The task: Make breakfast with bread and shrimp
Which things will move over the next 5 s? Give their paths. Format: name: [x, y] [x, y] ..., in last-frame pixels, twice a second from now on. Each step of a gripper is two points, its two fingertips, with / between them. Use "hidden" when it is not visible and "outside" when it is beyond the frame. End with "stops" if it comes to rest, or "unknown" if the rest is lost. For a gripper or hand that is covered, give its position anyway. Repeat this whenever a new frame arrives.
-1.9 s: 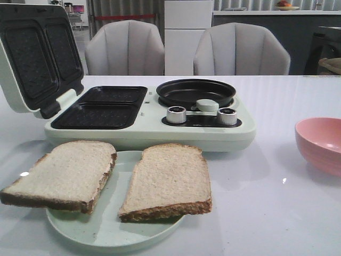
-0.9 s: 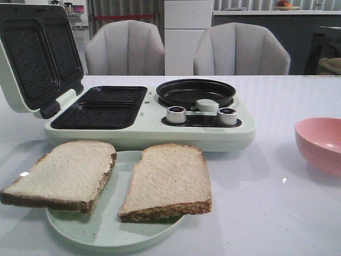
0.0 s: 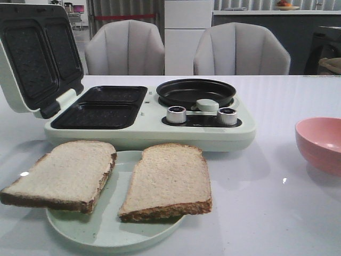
bread slice with dark crust: [63, 175] [63, 175] [63, 175] [63, 175] [63, 175] [63, 175] [64, 172] [68, 162] [75, 108] [93, 40] [114, 53]
robot's left gripper: outside outside outside [7, 171]/outside [14, 145]/[8, 196] [35, 149]/[30, 197] [34, 148]/[31, 194] [33, 163]/[32, 179] [19, 89]/[23, 105] outside [79, 27]/[82, 38]

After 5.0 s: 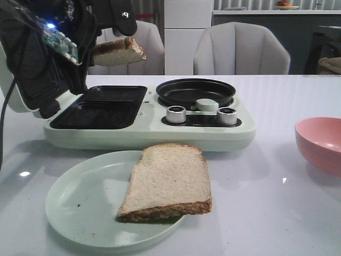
bread slice with dark crust: [113, 52] [119, 70] [116, 84] [115, 88] stops
bread slice with golden crust: [167, 181] [167, 181] [167, 181] [167, 181] [167, 181] [167, 181] [167, 181] [167, 181] [167, 181] [167, 181] [161, 155]
robot's left gripper: [78, 26]/[82, 38] [96, 54]/[99, 63] [98, 61]/[103, 76] [86, 42]/[93, 61] [56, 24]/[72, 44] outside/[41, 0] outside outside stops
robot's right gripper: outside outside outside outside outside outside outside outside [216, 174]/[258, 196] [179, 179]/[214, 197] [183, 180]/[200, 189]

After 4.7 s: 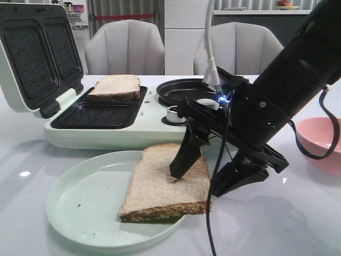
bread slice with golden crust: [167, 181] [158, 140] [149, 99] [138, 68] [120, 83] [102, 98] [104, 108] stops
robot's right gripper: [175, 175]/[208, 192] [184, 172]/[198, 180] [180, 87]/[194, 97] [136, 50]/[148, 60] [109, 73]/[120, 81] [97, 75]/[120, 92] [122, 62]/[145, 81] outside outside outside outside

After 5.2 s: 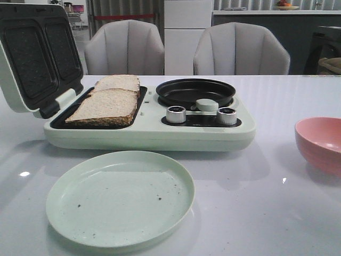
mint sandwich maker lid: [37, 59] [37, 59] [37, 59] [41, 58] [47, 57] [62, 66] [81, 81] [100, 96] stops
robot's left gripper: outside outside outside outside outside/[1, 19] [41, 17]/[46, 12] [65, 9]/[70, 4] outside outside outside outside

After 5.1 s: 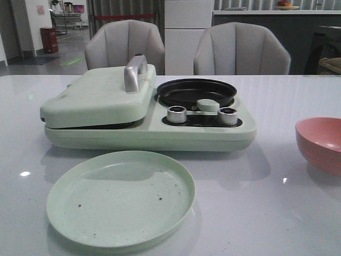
pink bowl: [329, 146] [329, 146] [329, 146] [329, 146] [326, 144] [304, 85] [256, 21] [220, 6] [214, 3] [246, 4] [313, 50]
orange shrimp: hidden hidden hidden hidden hidden [314, 83] [265, 35] [228, 24] [195, 66] [176, 97] [176, 97]

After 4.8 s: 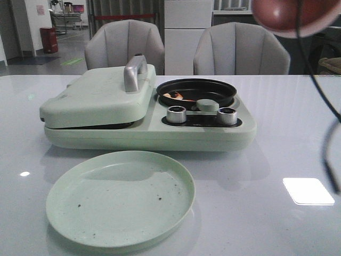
pink bowl: [296, 10] [338, 109] [327, 151] [328, 157] stops

